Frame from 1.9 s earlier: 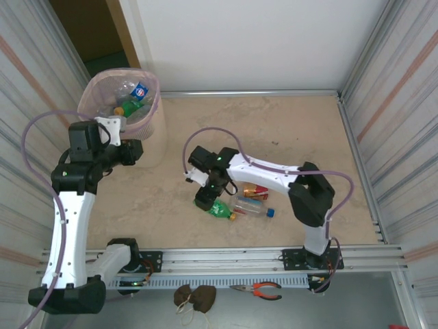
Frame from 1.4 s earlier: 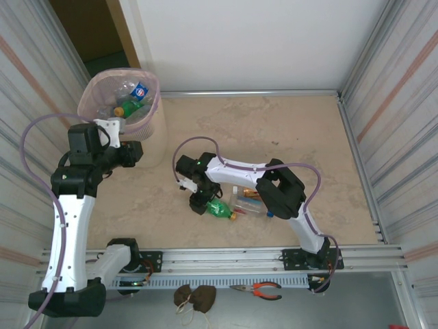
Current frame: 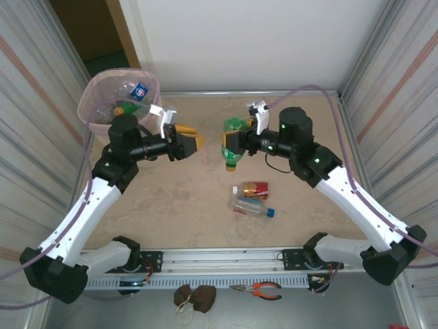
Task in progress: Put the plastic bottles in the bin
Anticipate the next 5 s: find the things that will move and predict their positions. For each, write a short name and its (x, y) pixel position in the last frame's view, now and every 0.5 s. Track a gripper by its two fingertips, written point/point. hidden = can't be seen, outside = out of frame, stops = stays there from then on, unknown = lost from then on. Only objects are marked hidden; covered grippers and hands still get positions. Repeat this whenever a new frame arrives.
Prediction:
green plastic bottle with yellow cap: (233, 141) (242, 128) (249, 123) (246, 124) (245, 124) (245, 124) (222, 112) (156, 84) (105, 82) (97, 81) (98, 84)
robot's left gripper: (197, 132)/(203, 140) (229, 132)/(234, 152) (238, 125)/(247, 146) (246, 129)/(254, 148) (243, 127)/(251, 146) (242, 127)/(250, 143) (229, 121)/(238, 134) (150, 86)/(165, 93) (94, 89)/(109, 88) (97, 89)/(107, 83) (88, 89)/(101, 86)
robot's right gripper: (223, 134)/(233, 127) (234, 121)/(244, 112) (241, 113)/(253, 108) (237, 116)/(248, 110) (237, 116)/(248, 110) (237, 116)/(248, 110) (243, 117)/(261, 109) (251, 117)/(271, 109) stops

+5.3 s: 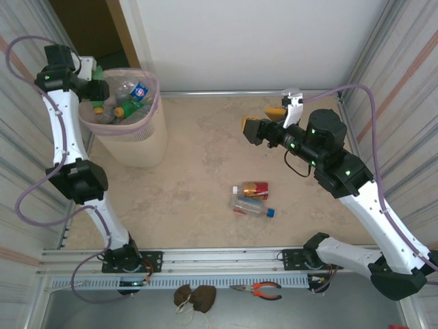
robot's left gripper: (90, 92)/(104, 92) (85, 94)/(104, 96) (77, 87)/(100, 91) (88, 86)/(105, 88) (90, 91)/(105, 93) (87, 82)/(105, 83) (132, 105)/(146, 107) (161, 129)/(173, 131) (159, 136)/(171, 137) (160, 137)/(172, 138) (161, 139)/(173, 141)
robot's right gripper: (246, 118)/(266, 110) (246, 117)/(267, 110) (246, 117)/(266, 110) (246, 117)/(266, 110) (246, 116)/(267, 109) (243, 128)/(264, 122) (238, 161)/(255, 150) (230, 200)/(238, 185) (234, 208)/(241, 192) (235, 211)/(241, 197) (235, 214)/(240, 200)

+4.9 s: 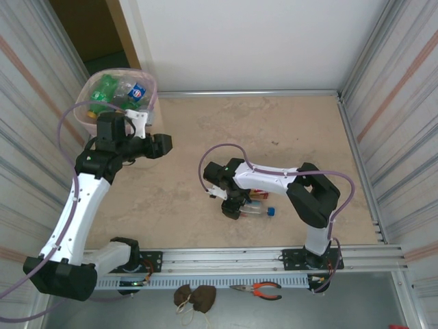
clear plastic bottle with blue cap: (251, 208) (250, 209) (246, 187) (242, 166) (237, 144) (236, 145) (234, 146) (227, 139) (151, 91) (114, 71) (118, 89)
robot's left gripper: (161, 139)/(173, 140) (162, 141)/(173, 142) (169, 136)/(180, 139) (193, 130)/(201, 140) (224, 135)/(227, 154) (236, 140)/(236, 158) (238, 145)/(236, 159) (227, 135)/(229, 149) (150, 91)/(160, 93) (110, 82)/(120, 73) (117, 97)/(116, 85)
robot's right gripper: (235, 214)/(240, 199) (234, 213)/(239, 202) (222, 187)/(230, 178) (230, 147)/(239, 141) (235, 137)/(240, 128) (235, 136)/(239, 126) (233, 140)/(236, 129) (243, 138)/(253, 120) (255, 133)/(269, 115) (254, 132)/(268, 115) (252, 133)/(265, 119)

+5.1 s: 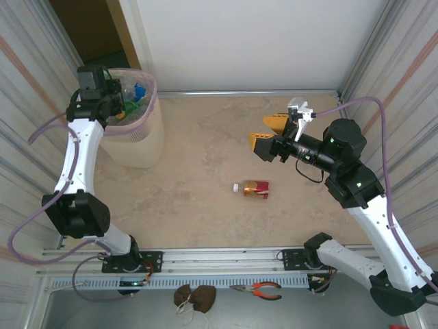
clear plastic bottle with blue cap: (119, 93) (121, 95) (123, 98) stops
red and gold bottle with white cap: (253, 189) (253, 189) (253, 189) (253, 189) (253, 189) (253, 189) (253, 189) (253, 189) (251, 188) (248, 185) (238, 168)
robot's left gripper: (121, 99)/(118, 87) (132, 104)/(124, 87) (129, 102)/(118, 82) (104, 93)/(95, 75) (109, 85)/(103, 70) (110, 85)/(110, 70) (120, 120)/(125, 109) (123, 128)/(127, 118) (129, 125)/(132, 116) (138, 117)/(144, 113) (164, 113)/(171, 117)
robot's right gripper: (251, 134)/(264, 119) (252, 135)/(265, 120) (253, 136)/(266, 122) (253, 136)/(266, 122) (247, 137)/(262, 126) (246, 169)/(258, 157) (233, 189)/(239, 175) (235, 195)/(239, 183) (236, 194)/(238, 186) (229, 184)/(232, 177) (220, 154)/(225, 148)

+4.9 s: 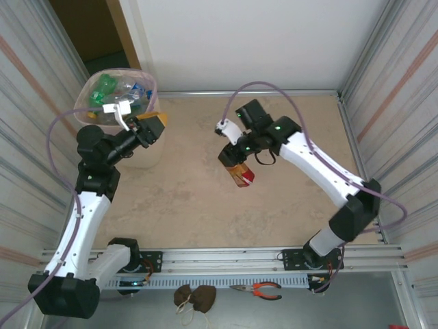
red and gold bottle with white cap: (239, 171) (236, 154) (234, 151) (238, 179) (254, 207) (263, 249) (241, 242) (232, 239) (234, 242) stops
robot's left gripper: (159, 114)/(166, 116) (192, 116)/(197, 130) (219, 134)/(221, 158) (229, 147)/(229, 169) (229, 147)/(230, 169) (227, 144)/(230, 166) (224, 141)/(229, 161) (205, 134)/(214, 152) (196, 142)/(206, 159) (195, 145)/(204, 162) (193, 146)/(203, 163)
robot's right gripper: (220, 159)/(225, 154) (227, 139)/(230, 133) (230, 137)/(232, 129) (230, 139)/(230, 129) (232, 133)/(235, 125) (241, 134)/(247, 130) (245, 156)/(253, 155) (232, 207)/(250, 209) (226, 242)/(251, 242) (221, 242)/(242, 241) (225, 239)/(239, 237)

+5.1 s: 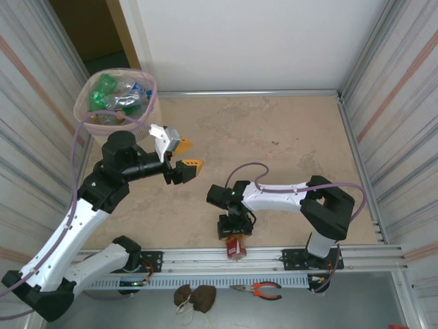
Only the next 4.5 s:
red and gold bottle with white cap: (235, 242) (235, 197) (232, 154) (230, 139) (222, 132) (197, 117) (152, 107) (122, 103) (121, 108) (120, 113)
robot's left gripper: (193, 146)/(202, 163) (195, 146)/(204, 163) (205, 147)/(215, 161) (219, 146)/(226, 157) (227, 149)/(231, 157) (202, 136)/(209, 143) (129, 107)/(143, 113) (108, 115)/(125, 121) (100, 113)/(122, 120) (111, 120)/(133, 126)
robot's right gripper: (226, 238)/(240, 236) (225, 194)/(238, 195) (226, 140)/(237, 142) (223, 133)/(233, 134) (226, 130)/(235, 131) (228, 130)/(245, 131) (236, 126)/(253, 128) (237, 126)/(255, 129) (237, 125)/(254, 128) (258, 126)/(281, 129)

